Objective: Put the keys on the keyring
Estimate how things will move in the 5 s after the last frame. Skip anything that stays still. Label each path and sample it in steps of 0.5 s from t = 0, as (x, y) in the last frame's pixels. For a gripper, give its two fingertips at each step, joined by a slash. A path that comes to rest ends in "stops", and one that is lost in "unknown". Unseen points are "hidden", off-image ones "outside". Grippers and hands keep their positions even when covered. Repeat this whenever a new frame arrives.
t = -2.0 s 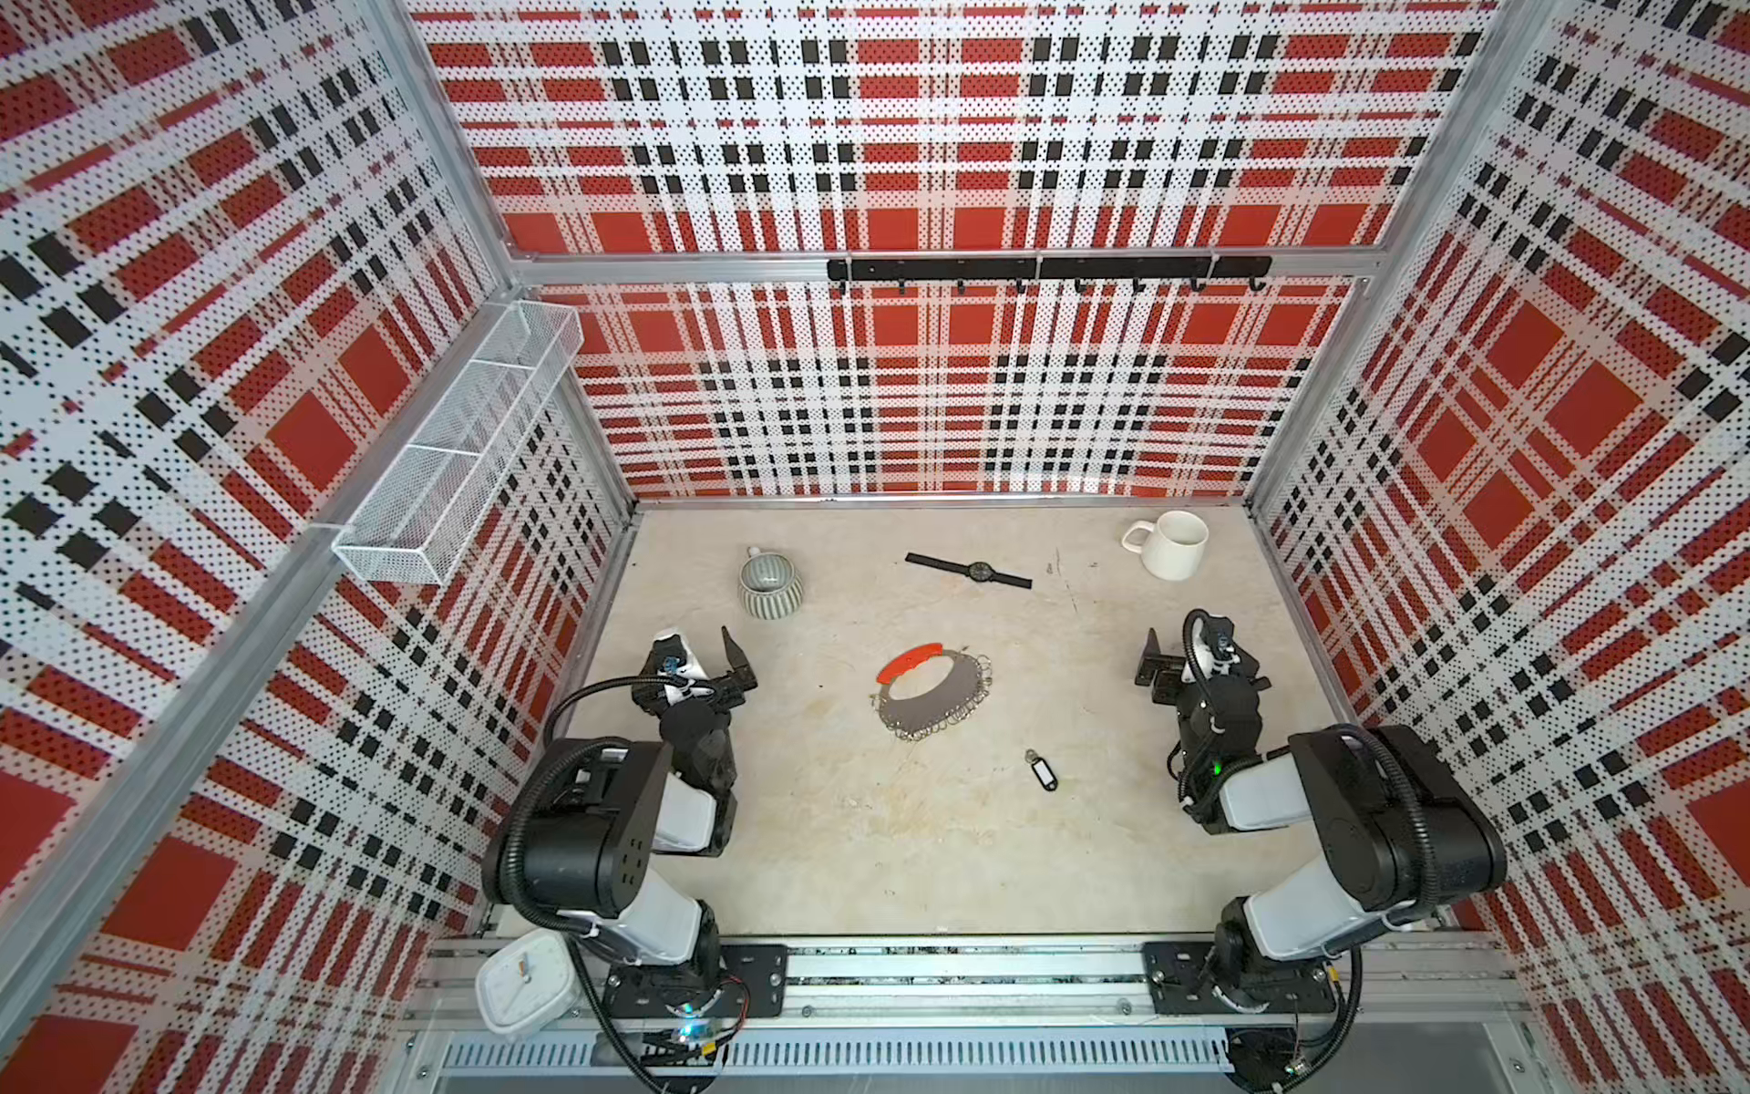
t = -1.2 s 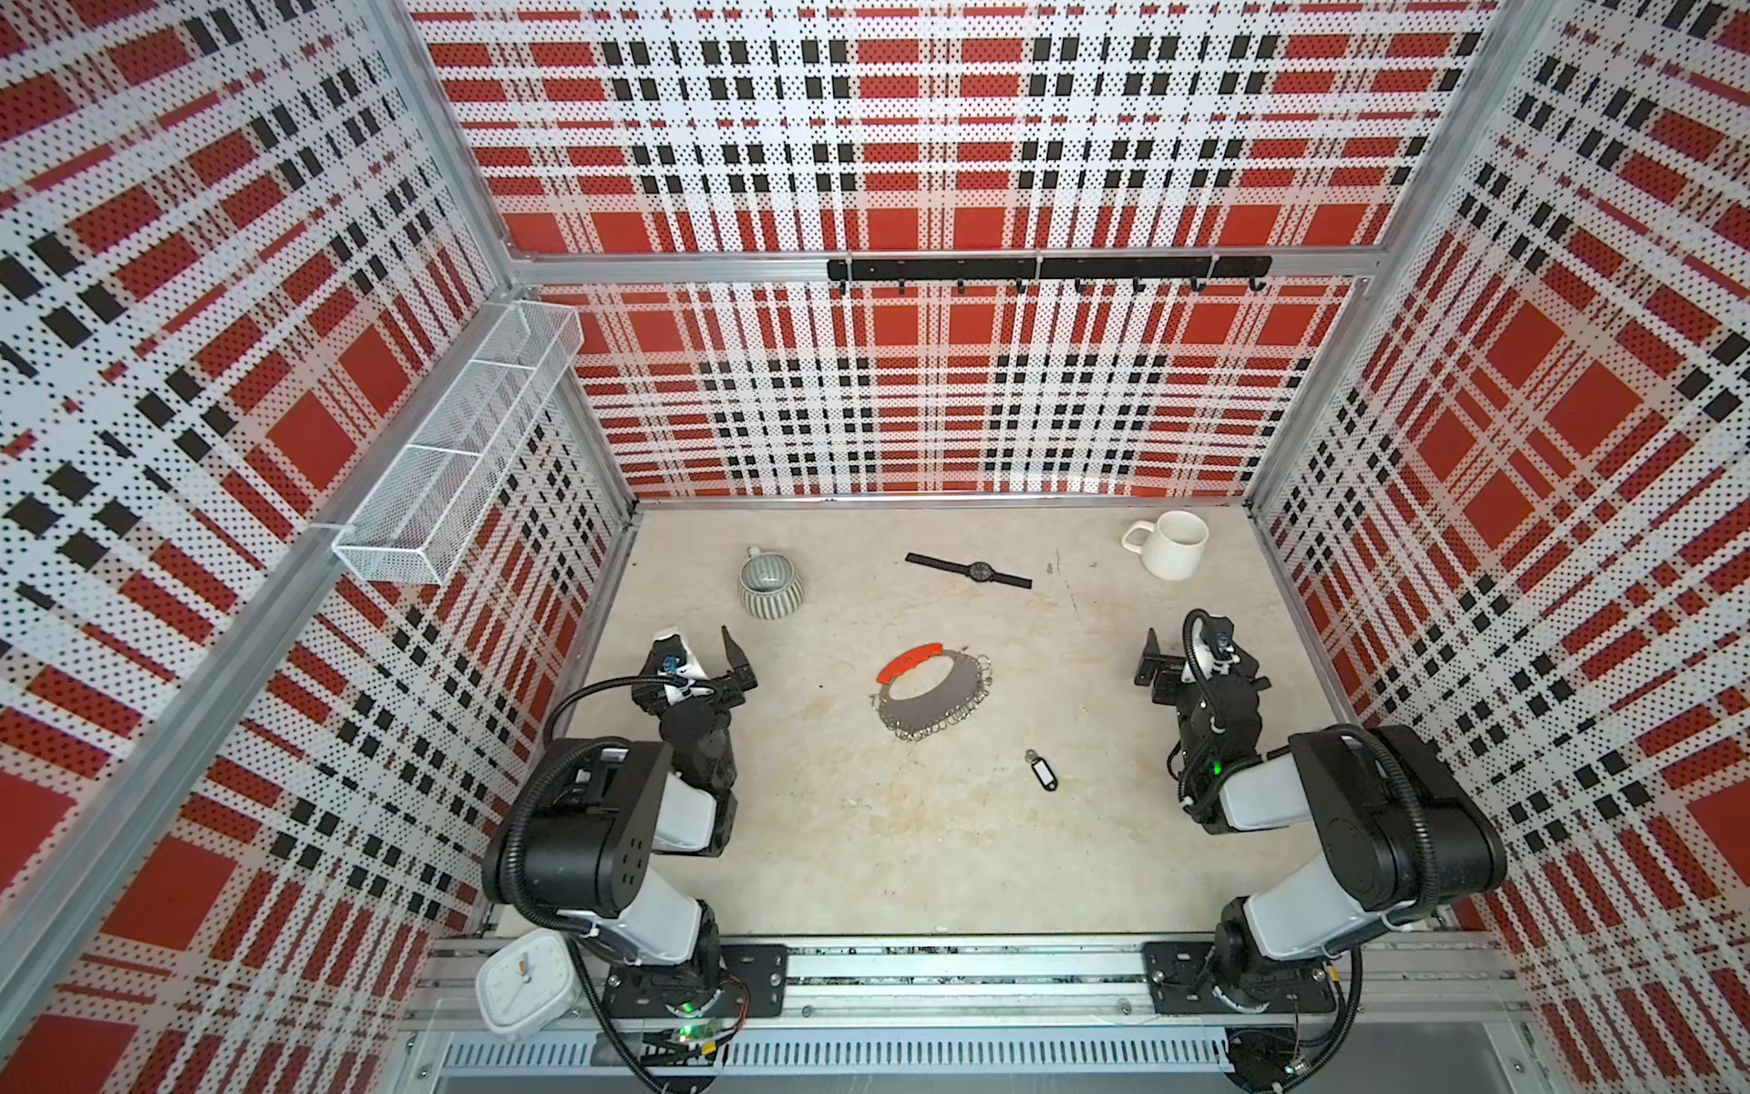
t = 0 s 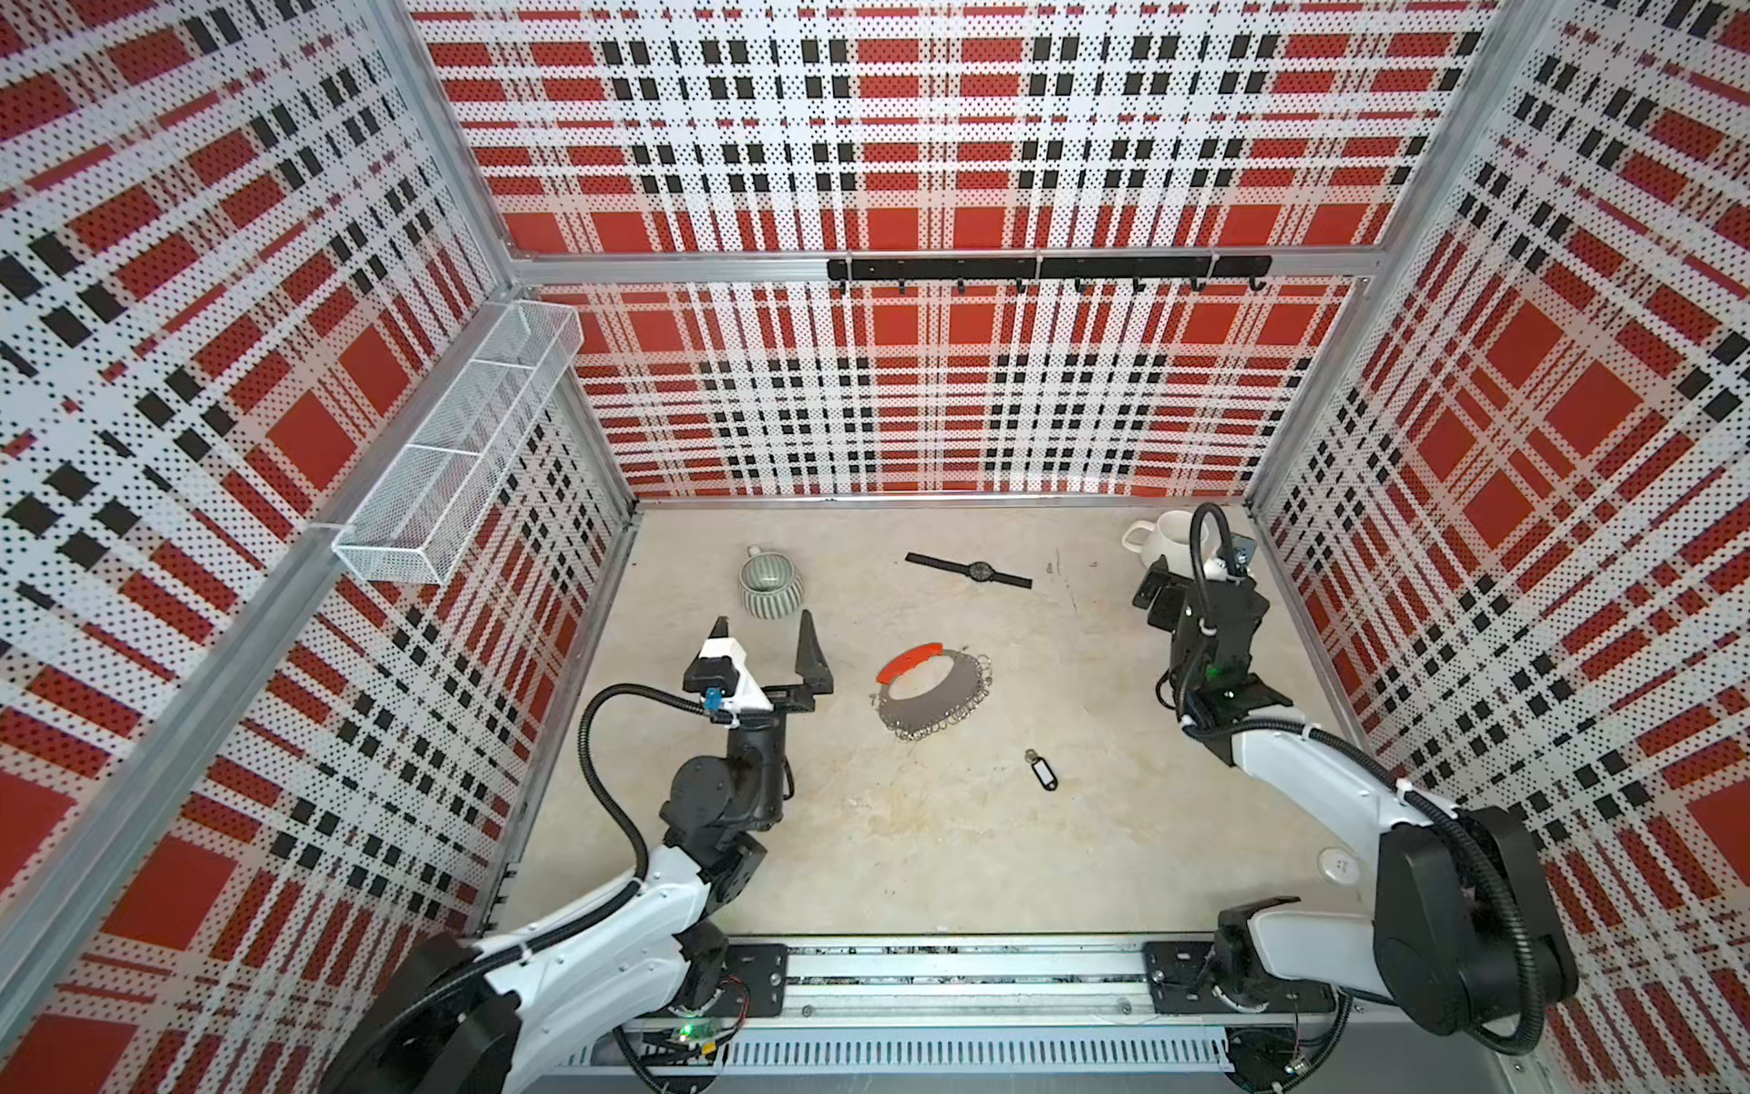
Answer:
metal keyring with red handle: (932, 689) (932, 689) (932, 689) (932, 689) (932, 689) (932, 689) (932, 689) (932, 689) (933, 688) (935, 685) (940, 653)
robot's left gripper: (728, 618)/(808, 613) (701, 641)/(756, 614) (822, 652)/(890, 641) (920, 641)/(969, 649) (941, 620)/(971, 636) (949, 640)/(967, 651) (956, 640)/(970, 650) (959, 643)/(972, 651) (958, 648)/(968, 655) (957, 641)/(957, 642) (948, 607)/(949, 608)
robot's right gripper: (1165, 560)/(1236, 585) (1110, 634)/(1173, 650) (1131, 630)/(1187, 659) (1089, 639)/(1131, 652) (1091, 636)/(1127, 646) (1091, 635)/(1126, 645) (1091, 633)/(1126, 642) (1092, 633)/(1127, 642) (1093, 630)/(1128, 640) (1105, 622)/(1145, 637) (1089, 588)/(1128, 595)

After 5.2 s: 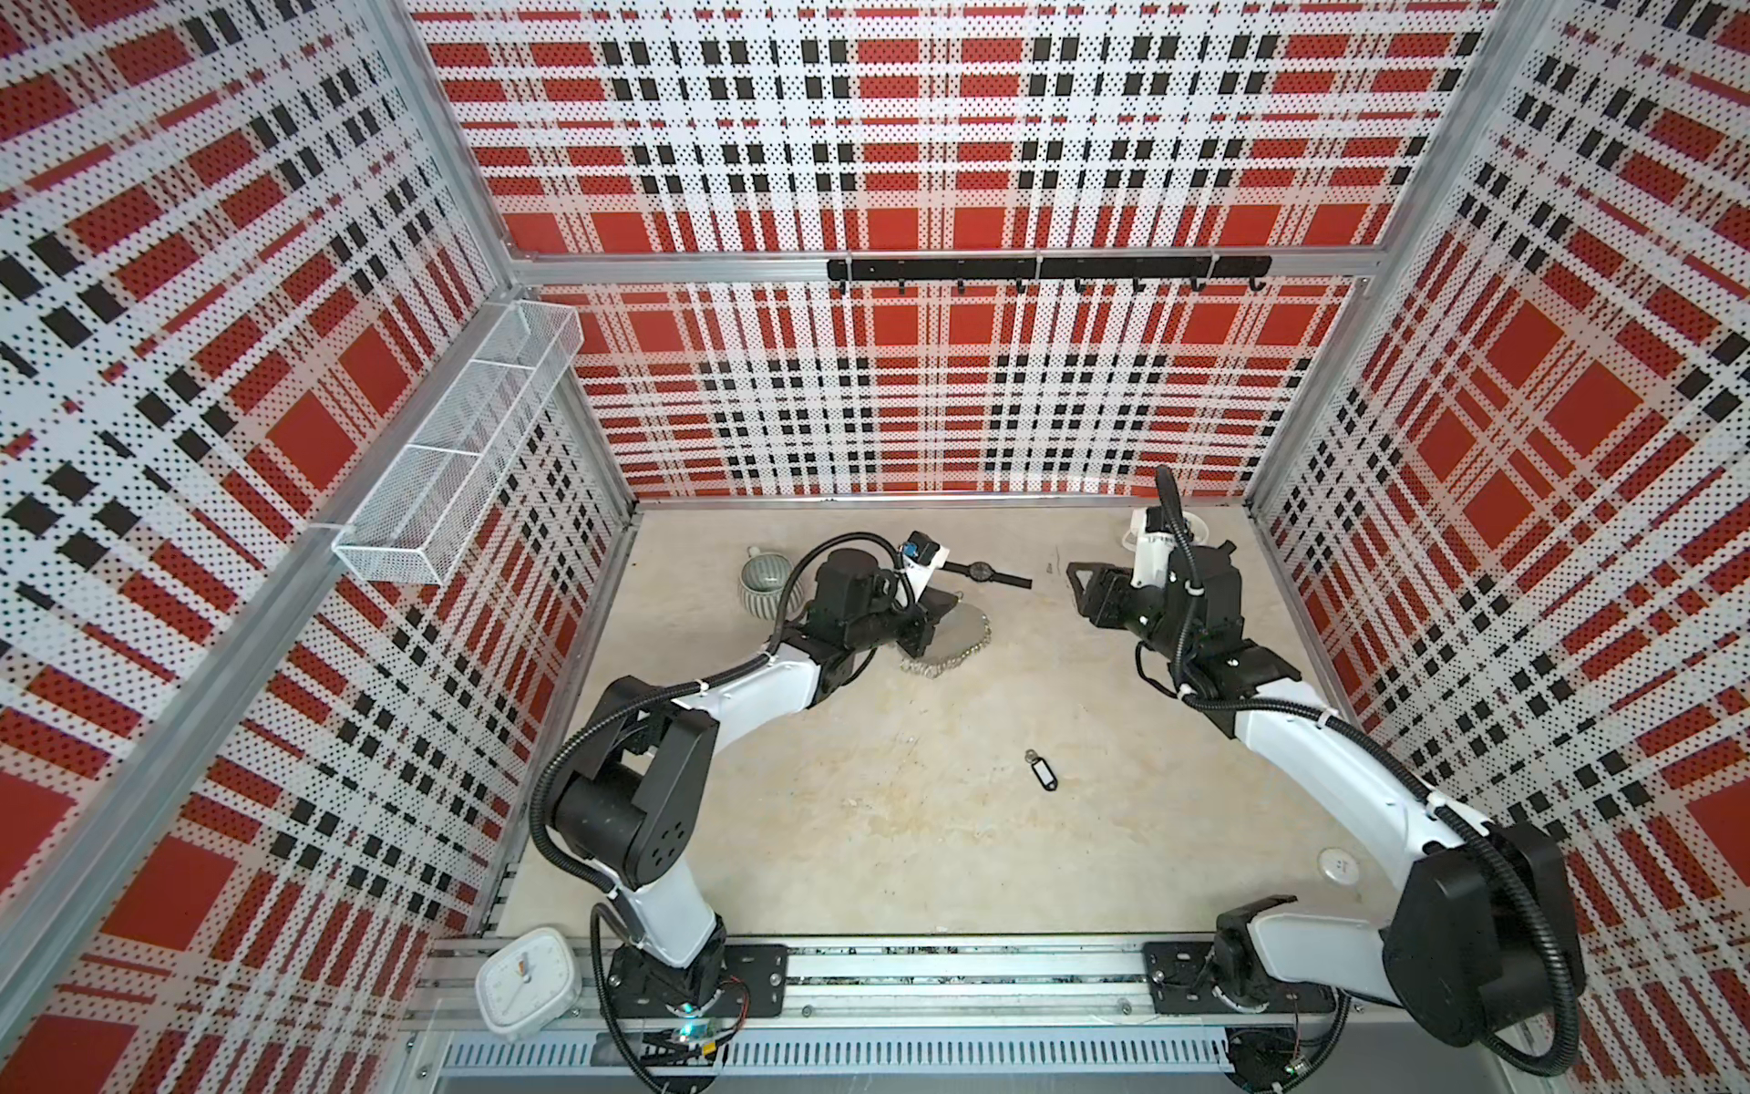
metal keyring with red handle: (943, 632) (984, 618) (979, 593) (976, 593) (973, 592) (971, 592) (971, 596) (965, 595) (972, 590) (996, 583) (980, 580)
robot's left gripper: (957, 600)/(958, 601) (990, 569)/(990, 569) (980, 570)/(980, 571) (983, 573)/(983, 574) (977, 562)/(977, 563) (974, 560)/(975, 561) (975, 563)/(975, 563) (975, 559)/(976, 560) (899, 529)/(909, 537) (812, 524)/(860, 525) (844, 524)/(878, 530)
robot's right gripper: (1071, 566)/(1101, 570) (1056, 547)/(1082, 548) (1065, 537)/(1095, 544) (1024, 556)/(1037, 552) (1009, 561)/(1015, 556) (995, 557)/(999, 551) (982, 559)/(984, 556) (980, 558)/(981, 557) (989, 556)/(989, 555) (989, 539)/(989, 538) (982, 541)/(983, 541)

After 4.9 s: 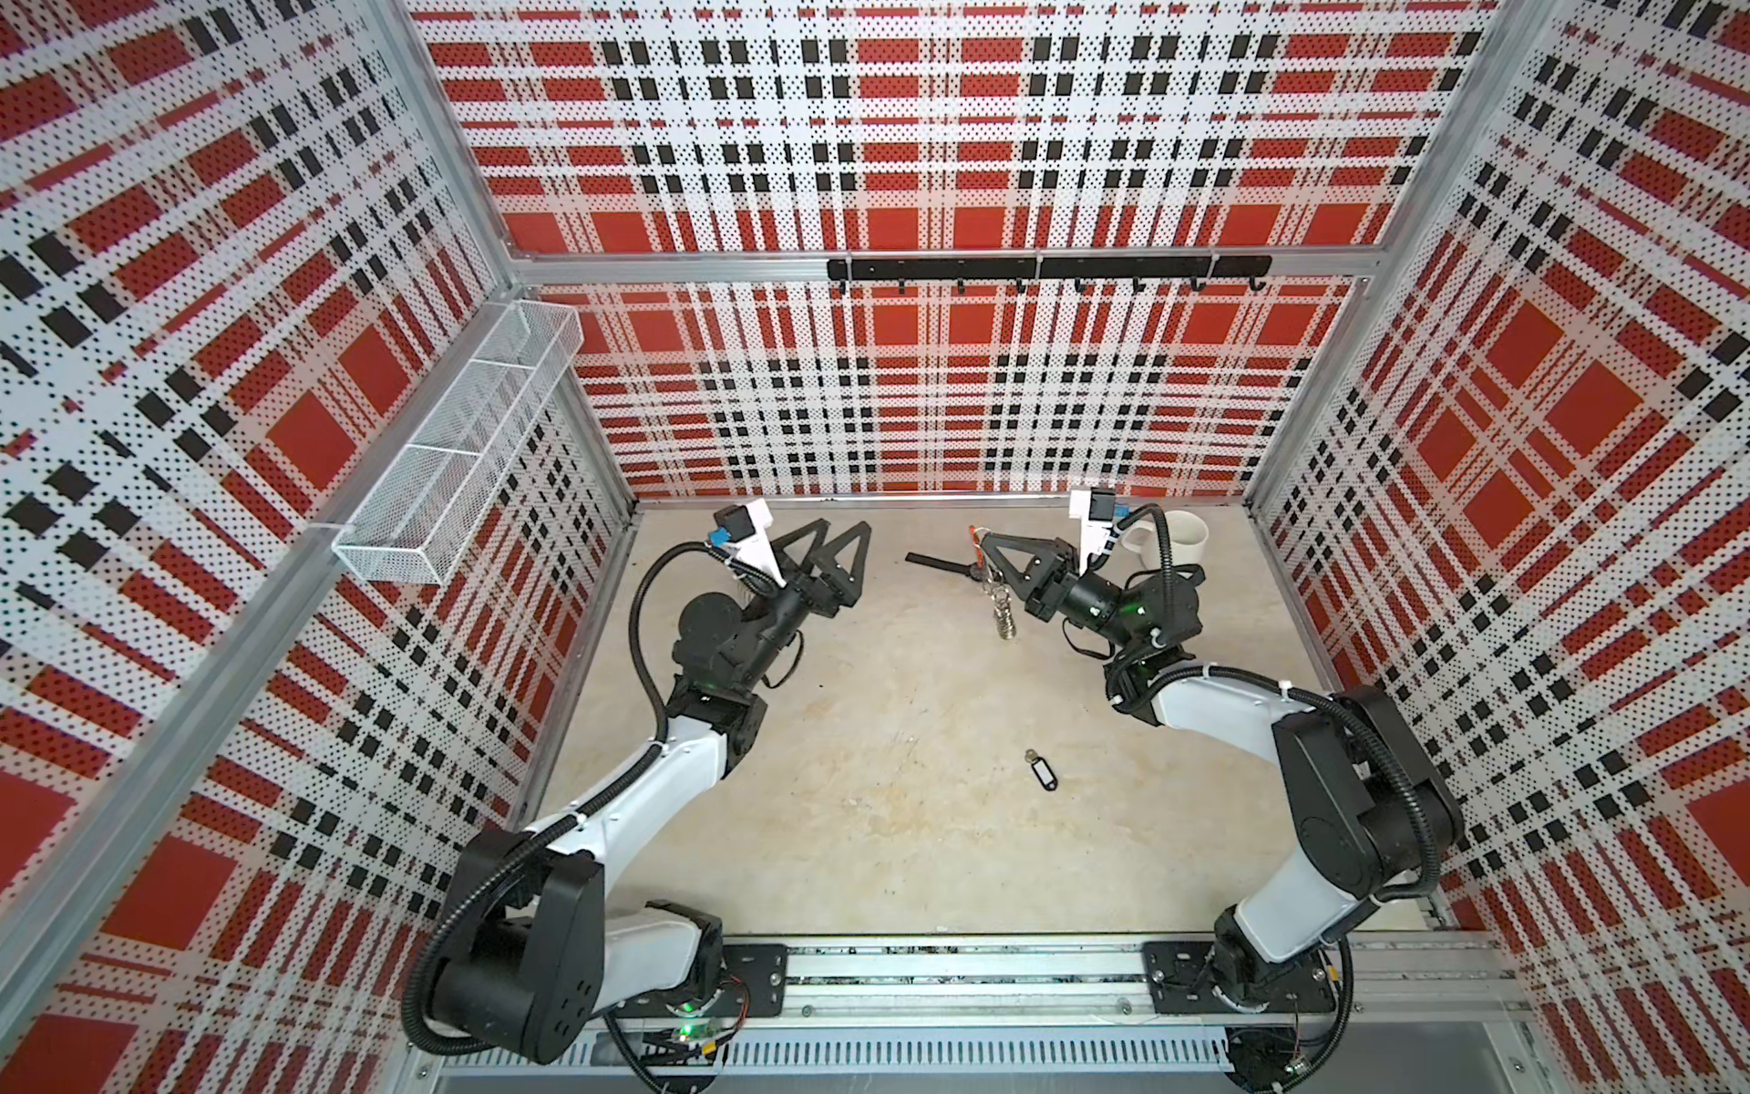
metal keyring with red handle: (993, 583) (964, 579) (964, 585) (967, 587) (951, 583) (949, 584) (956, 584) (956, 587) (953, 598) stops
robot's left gripper: (826, 523)/(866, 527) (918, 535)/(934, 541) (937, 537)/(942, 543) (944, 538)/(947, 542) (949, 539)/(952, 543) (950, 539)/(952, 542) (952, 540)/(952, 540) (950, 544)/(951, 544) (954, 556)/(955, 556) (950, 565)/(951, 565) (956, 550)/(956, 550)

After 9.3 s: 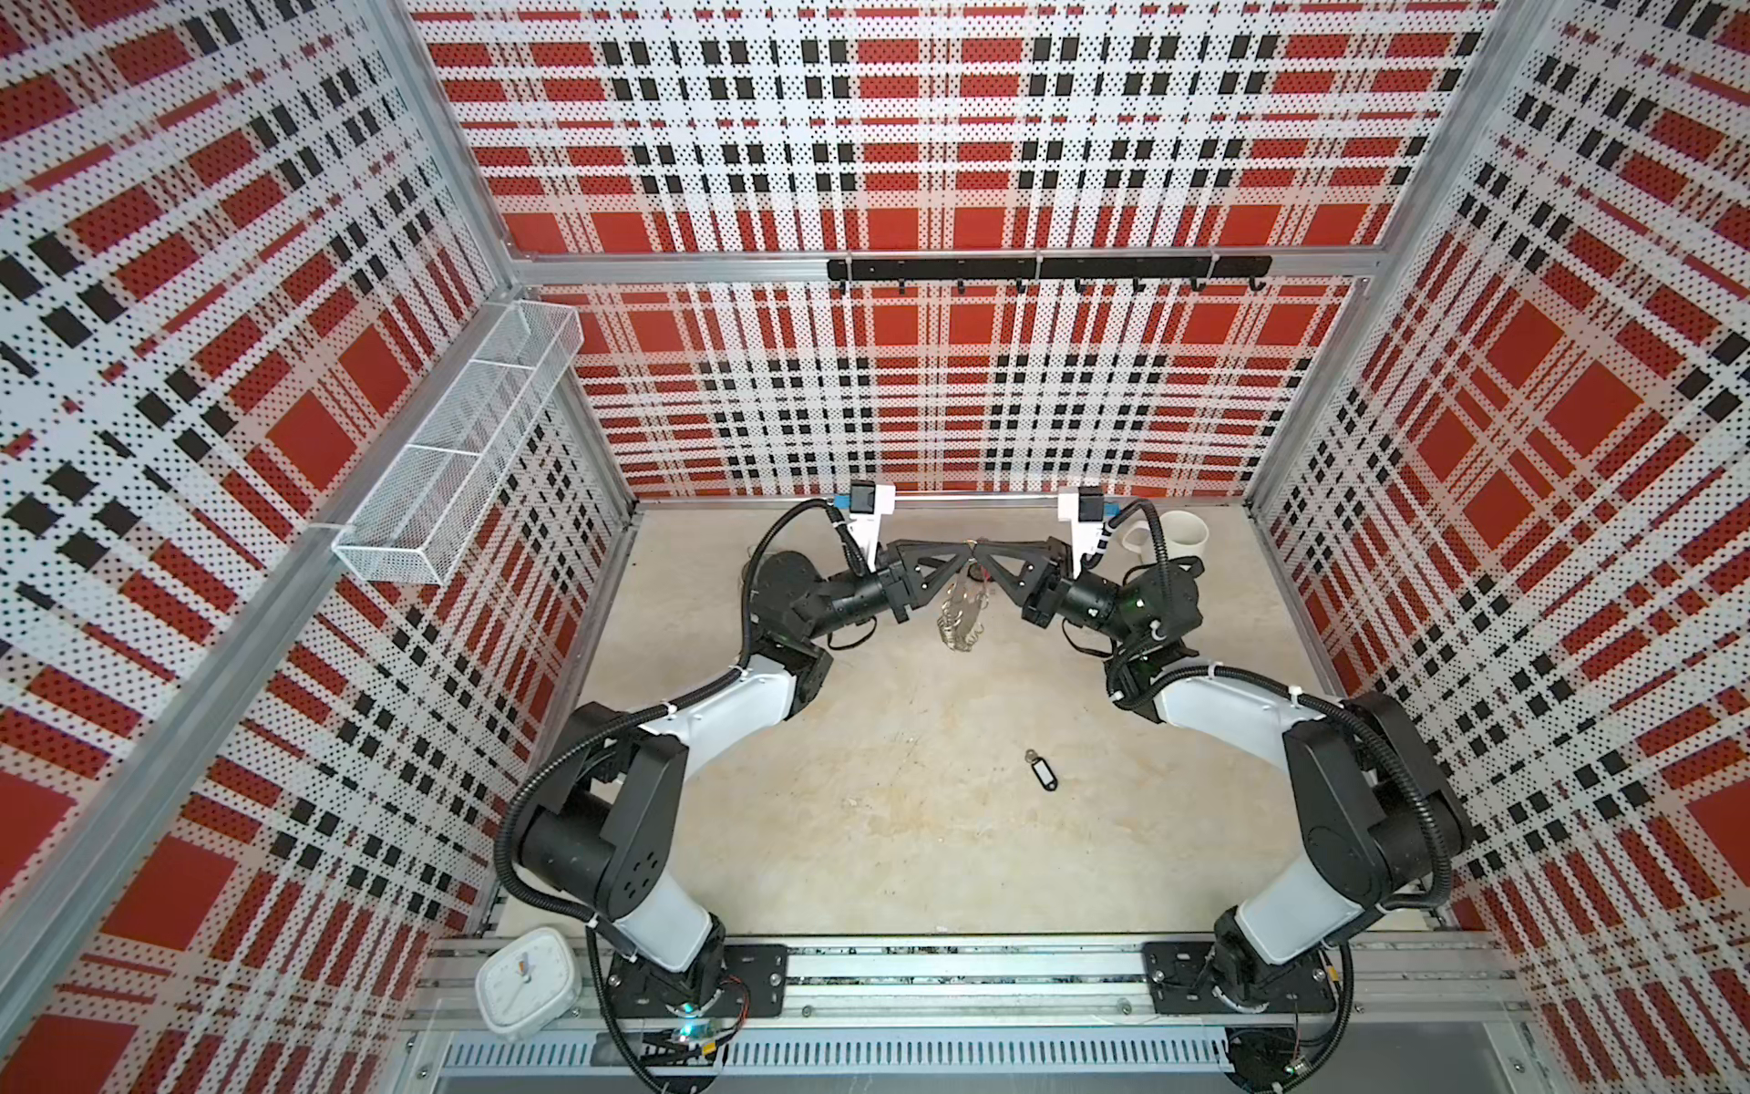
metal keyring with red handle: (962, 596) (960, 596) (957, 596) (955, 598) (951, 600) (917, 582) (922, 594) (934, 607) (934, 614) (924, 613) (918, 610)
robot's left gripper: (966, 548)/(968, 550) (947, 542)/(950, 547) (959, 550)/(960, 551) (961, 551)/(962, 552) (951, 554)/(951, 554) (926, 563)/(927, 563) stops
robot's right gripper: (975, 549)/(975, 548) (973, 549)/(973, 548) (968, 546)/(969, 545) (966, 548)/(966, 547) (965, 554)/(972, 539) (1077, 585)/(1141, 599) (1071, 670)/(1104, 675) (1028, 746)/(1061, 743) (1032, 766)/(1052, 764) (1034, 718)/(1036, 718) (1044, 702)/(1046, 702)

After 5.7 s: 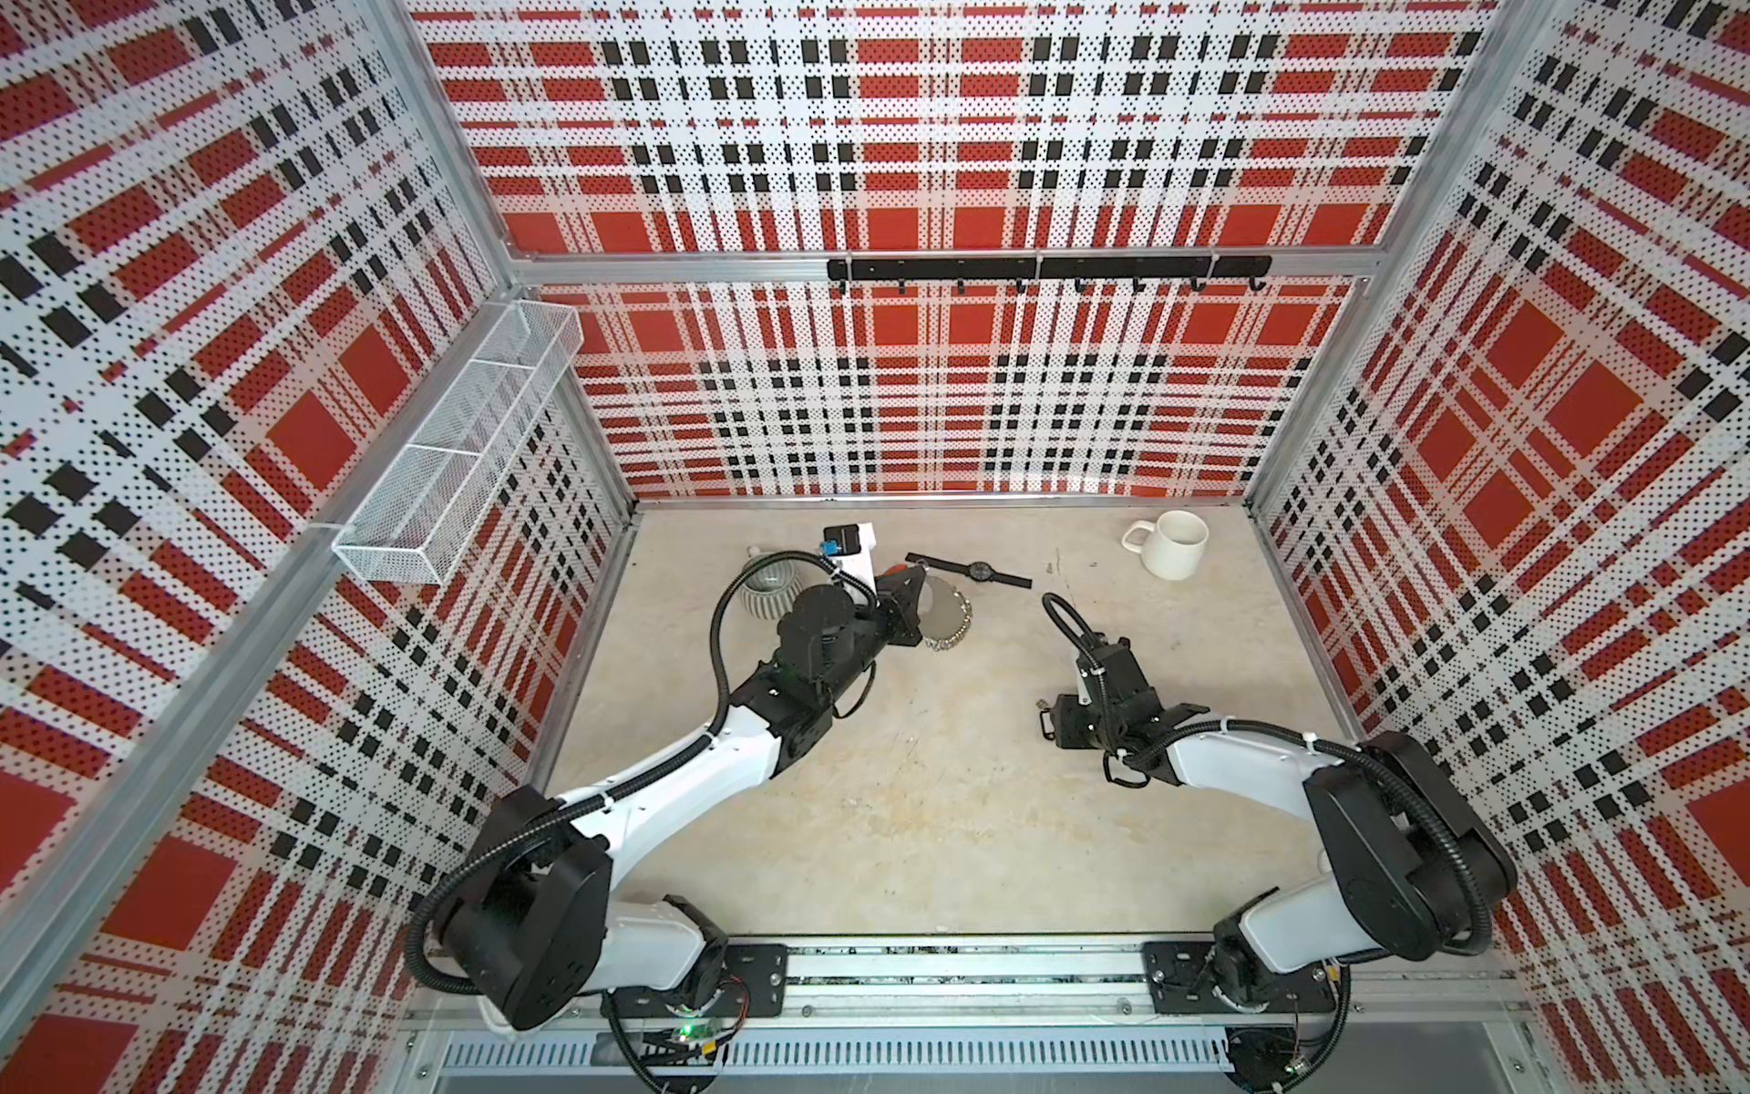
robot's right gripper: (1055, 714)/(1077, 715) (1047, 681)/(1056, 688) (1039, 694)/(1048, 708) (1038, 693)/(1049, 711) (1046, 694)/(1052, 702) (1048, 668)/(1069, 672) (1043, 684)/(1060, 681) stops

